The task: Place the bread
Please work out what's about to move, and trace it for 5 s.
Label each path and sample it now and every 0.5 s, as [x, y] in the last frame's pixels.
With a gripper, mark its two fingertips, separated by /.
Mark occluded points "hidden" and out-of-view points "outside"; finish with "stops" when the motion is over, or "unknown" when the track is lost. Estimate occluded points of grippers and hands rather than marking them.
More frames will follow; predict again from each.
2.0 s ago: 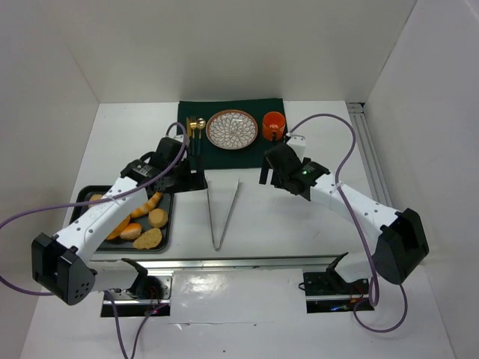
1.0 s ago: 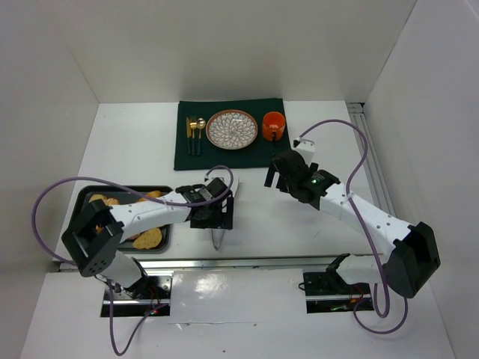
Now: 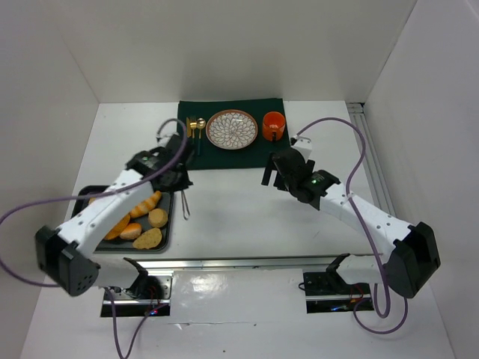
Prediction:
metal tongs: [183, 190] [153, 184] [133, 185] [117, 195] [120, 203] [120, 205] [115, 199] [112, 194] [112, 194] [125, 191] [128, 193]
large orange bread loaf: [110, 218] [110, 218] [110, 218] [110, 221] [110, 222] [109, 221] [110, 213] [112, 202] [117, 198] stops
robot's left gripper: [183, 187]/[183, 187] [136, 187]/[144, 184] [127, 187]/[142, 181] [109, 203]/[122, 196] [115, 211]/[128, 204] [116, 212]/[126, 207] [117, 208]/[122, 205] [109, 195]/[114, 192] [109, 195]/[113, 192] [121, 197]/[135, 191] [123, 206]/[139, 198]
robot's right gripper: [267, 176]/[293, 181] [259, 175]/[285, 178] [254, 174]/[279, 176] [252, 175]/[276, 177] stops

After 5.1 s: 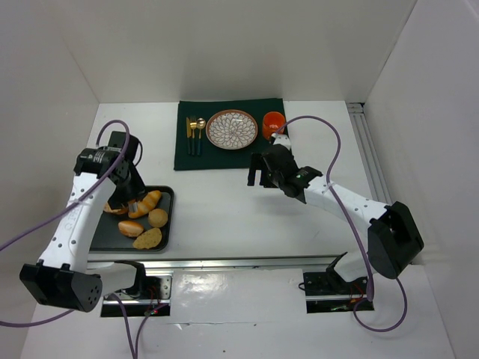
metal tongs: [129, 194] [131, 193] [127, 182] [146, 139] [194, 124] [228, 130] [232, 129] [222, 126] [151, 164] [114, 199] [107, 197]
large orange bread loaf: [117, 200] [117, 199] [117, 199] [171, 105] [198, 113] [231, 123] stops
robot's left gripper: [122, 207]/[139, 199] [126, 203]/[139, 197] [122, 192]/[129, 189] [139, 140]/[147, 138] [209, 131]/[216, 131] [225, 137]/[231, 137] [227, 136]/[240, 137] [218, 127]/[230, 127] [140, 203]/[154, 196] [115, 212]/[125, 200] [106, 210]/[115, 198]
robot's right gripper: [249, 177]/[274, 178] [249, 178]/[274, 179] [249, 178]/[274, 179] [253, 177]/[278, 178] [270, 169]/[296, 175] [273, 174]/[299, 180] [273, 176]/[299, 182] [273, 176]/[299, 182] [261, 180]/[287, 183] [252, 181]/[277, 181] [251, 181]/[276, 180]

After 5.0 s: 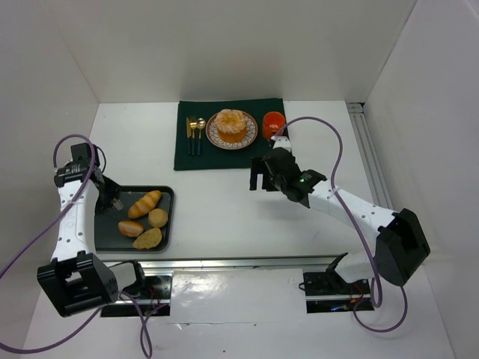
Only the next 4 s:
metal tongs: [107, 197] [103, 197] [143, 172] [184, 147] [212, 127] [222, 121] [217, 121] [201, 143] [201, 199]
small round bun: hidden hidden hidden [203, 129] [222, 117] [231, 113] stops
robot's left gripper: [106, 210]/[115, 198] [100, 212]/[109, 200] [101, 196]/[108, 189] [176, 149]/[183, 146] [213, 126]/[220, 124] [216, 130]/[229, 125] [210, 124]/[225, 118] [185, 153]/[200, 151] [190, 207]/[206, 204]
robot's right gripper: [251, 181]/[276, 180] [251, 182]/[276, 181] [254, 178]/[280, 177] [266, 165]/[293, 168] [280, 168]/[307, 175] [278, 171]/[305, 177] [275, 173]/[302, 179] [271, 174]/[298, 179] [264, 179]/[291, 182]

